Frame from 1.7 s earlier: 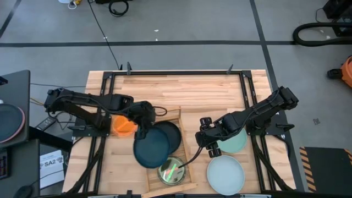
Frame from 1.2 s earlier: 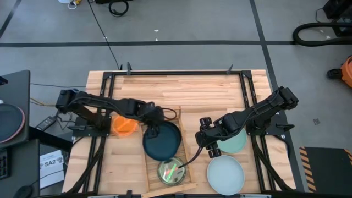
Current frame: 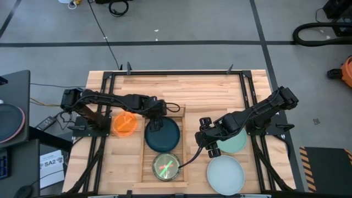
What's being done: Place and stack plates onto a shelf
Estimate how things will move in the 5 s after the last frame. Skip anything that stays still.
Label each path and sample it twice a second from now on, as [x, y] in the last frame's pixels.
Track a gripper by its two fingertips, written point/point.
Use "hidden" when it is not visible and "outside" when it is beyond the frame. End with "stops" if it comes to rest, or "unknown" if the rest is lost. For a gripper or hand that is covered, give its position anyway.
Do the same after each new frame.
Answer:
robot's left gripper: [161, 116]/[161, 117] [161, 115]/[161, 118] [161, 114]/[161, 119] [160, 113]/[161, 120] [161, 118]/[161, 124] [160, 115]/[160, 122] [154, 110]/[154, 117] [137, 114]/[136, 122] [137, 122]/[135, 129] stops
robot's right gripper: [203, 145]/[201, 137] [203, 145]/[201, 137] [203, 145]/[201, 137] [203, 145]/[201, 137] [203, 145]/[201, 137] [203, 145]/[201, 138] [202, 146]/[200, 138] [207, 158]/[205, 150] [214, 164]/[212, 157] [217, 163]/[215, 157] [217, 163]/[216, 157]

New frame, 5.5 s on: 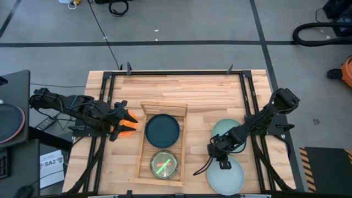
light blue plate: [225, 175] [221, 177] [217, 176] [209, 164] [196, 150] [180, 140] [167, 135] [163, 131] stops
robot's right gripper: [217, 161]/[216, 158] [216, 160]/[216, 160] [212, 159]/[211, 159] [207, 147]/[207, 147] [196, 132]/[196, 131] [182, 122]/[182, 121] [172, 117]/[172, 116] [170, 115]/[170, 114] stops

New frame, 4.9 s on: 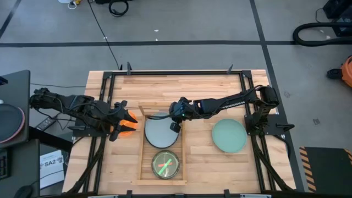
robot's left gripper: [138, 123]/[136, 130] [138, 123]/[136, 130] [138, 123]/[136, 130] [138, 123]/[136, 130] [138, 123]/[136, 130] [138, 121]/[137, 128] [137, 109]/[138, 115] [128, 97]/[131, 102] [126, 96]/[129, 100] [125, 99]/[128, 103] [125, 102]/[128, 106]
robot's right gripper: [169, 116]/[170, 114] [169, 117]/[170, 113] [168, 118]/[171, 112] [168, 118]/[171, 112] [168, 118]/[171, 112] [169, 120]/[171, 114] [176, 121]/[177, 114] [178, 124]/[178, 117] [178, 126]/[179, 119] stops

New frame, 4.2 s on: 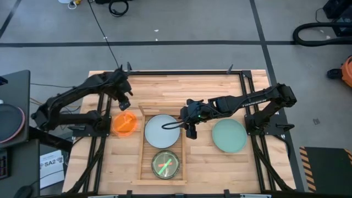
translucent orange plate: [124, 124] [124, 124] [124, 124] [124, 124] [124, 124] [124, 124] [125, 124] [128, 122] [126, 118] [128, 109] [131, 96]
robot's left gripper: [126, 98]/[129, 102] [125, 100]/[128, 104] [126, 104]/[128, 108] [126, 107]/[128, 111] [124, 111]/[126, 114] [124, 111]/[126, 115] [124, 111]/[125, 114] [125, 113]/[125, 113] [120, 110]/[120, 110] [120, 100]/[120, 100] [124, 84]/[124, 84]

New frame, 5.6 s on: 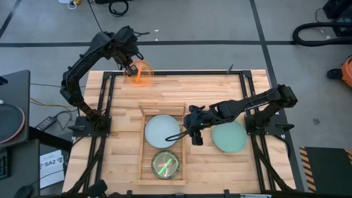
translucent orange plate: [139, 73] [150, 80] [157, 103] [162, 133] [165, 156] [166, 164] stops
robot's left gripper: [129, 64]/[129, 64] [140, 68]/[140, 68] [150, 89]/[150, 89] [155, 117]/[155, 117] [162, 142]/[162, 142] [166, 148]/[165, 149] [167, 151]/[167, 152] [166, 152]/[166, 152] [166, 150]/[166, 154] [166, 148]/[166, 154] [164, 139]/[163, 145]
robot's right gripper: [184, 133]/[183, 126] [193, 131]/[192, 123] [200, 123]/[200, 115] [201, 122]/[201, 114] [204, 124]/[204, 117] [208, 128]/[208, 121] stops

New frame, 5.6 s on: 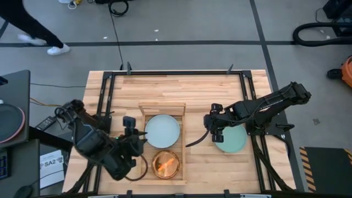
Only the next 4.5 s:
mint green plate: [229, 136] [229, 136] [229, 136] [229, 136] [229, 136] [229, 136] [228, 136] [223, 138] [210, 135] [196, 130]
robot's left gripper: [147, 132]/[147, 138] [138, 127]/[138, 134] [130, 116]/[132, 122] [142, 140]/[142, 145] stops
robot's right gripper: [208, 129]/[208, 122] [207, 129]/[207, 122] [208, 128]/[207, 121] [211, 123]/[209, 117] [218, 124]/[216, 118] [220, 124]/[219, 118] [220, 123]/[219, 120] [219, 124]/[219, 123] [217, 120]/[217, 120] [202, 114]/[202, 113]

